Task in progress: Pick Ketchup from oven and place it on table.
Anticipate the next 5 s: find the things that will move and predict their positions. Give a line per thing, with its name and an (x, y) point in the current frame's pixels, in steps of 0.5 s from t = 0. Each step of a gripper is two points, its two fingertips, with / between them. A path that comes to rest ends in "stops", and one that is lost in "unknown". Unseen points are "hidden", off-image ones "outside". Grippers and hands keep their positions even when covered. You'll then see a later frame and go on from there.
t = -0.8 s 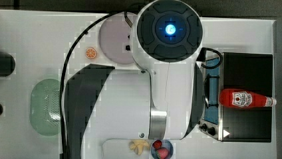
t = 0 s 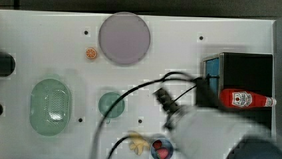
red ketchup bottle: (245, 98) (245, 98) (245, 98) (245, 100) (248, 101) (238, 93) (204, 90) (162, 88) hidden (152, 88) (152, 89)
gripper: (181, 129)/(162, 101) (225, 121)/(218, 94) (253, 110)/(250, 84) (245, 115)/(243, 92) (250, 111)/(249, 92) (245, 97)/(244, 82) (209, 92)/(203, 75) (154, 90)/(148, 74) (149, 107)/(145, 96) (150, 95)/(148, 85) (151, 99)/(146, 82)

